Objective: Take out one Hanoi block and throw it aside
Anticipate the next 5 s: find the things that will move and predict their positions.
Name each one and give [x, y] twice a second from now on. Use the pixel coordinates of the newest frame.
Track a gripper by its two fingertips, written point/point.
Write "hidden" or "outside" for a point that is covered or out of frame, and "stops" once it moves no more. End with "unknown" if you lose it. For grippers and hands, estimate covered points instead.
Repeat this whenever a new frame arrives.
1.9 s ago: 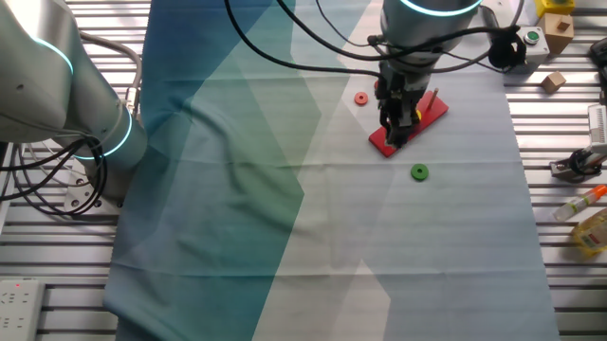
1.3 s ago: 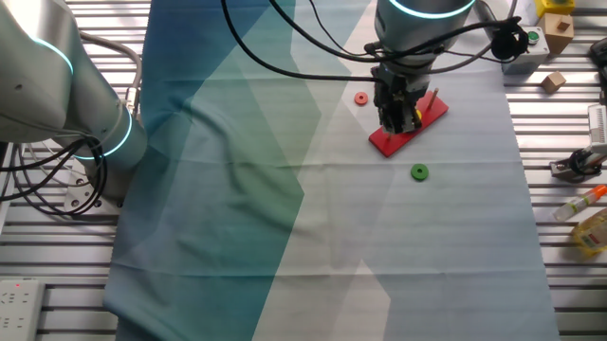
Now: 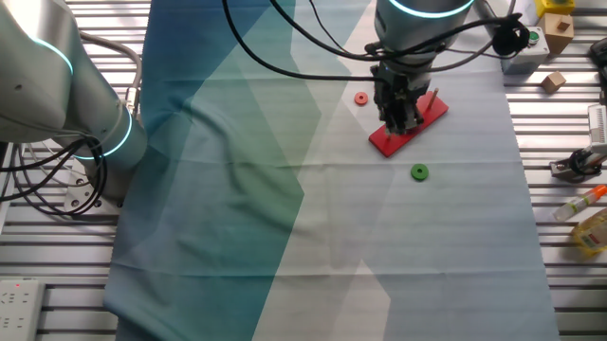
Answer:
gripper: [387, 123]/[388, 126] [392, 105]/[400, 123] [408, 95]/[416, 113] [420, 90]/[427, 108] [427, 86]/[433, 103] [421, 84]/[430, 110] [420, 87]/[429, 113] [416, 92]/[425, 118] [413, 96]/[421, 121] [408, 100]/[415, 124] [409, 104]/[414, 121]

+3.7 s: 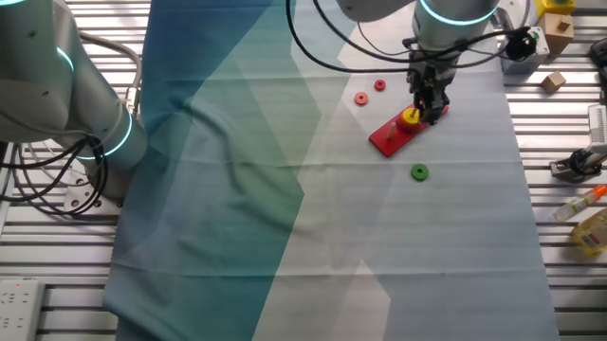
gripper: [415, 95]/[423, 120] [412, 97]/[419, 122] [409, 101]/[416, 125] [409, 105]/[414, 121] [408, 105]/[414, 121] stops

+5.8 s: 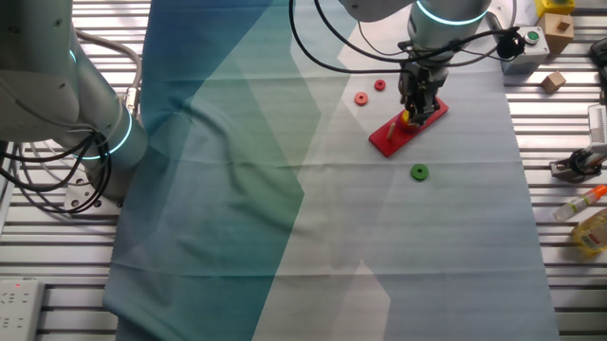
yellow Hanoi ring: [412, 117] [412, 117] [412, 117] [412, 117] [412, 117] [412, 117] [412, 117] [412, 117] [412, 115] [413, 111] [415, 105]

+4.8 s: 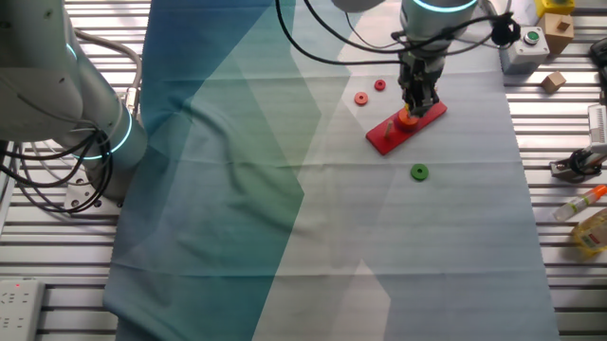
yellow Hanoi ring: [414, 107] [416, 101] [421, 108] [427, 130] [433, 152] [434, 157] [434, 163] stops
gripper: [408, 101]/[412, 114] [409, 96]/[414, 109] [415, 105]/[421, 118] [423, 128]/[430, 141] [427, 147]/[434, 160] [426, 154]/[435, 167] [427, 160]/[435, 173] [425, 165]/[434, 178] [426, 162]/[435, 174] stops

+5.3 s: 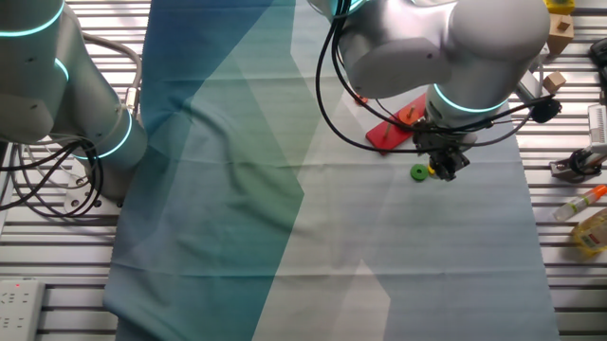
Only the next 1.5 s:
gripper: [424, 158]/[435, 173] [421, 155]/[438, 176] [424, 157]/[436, 172] [429, 157]/[432, 161]

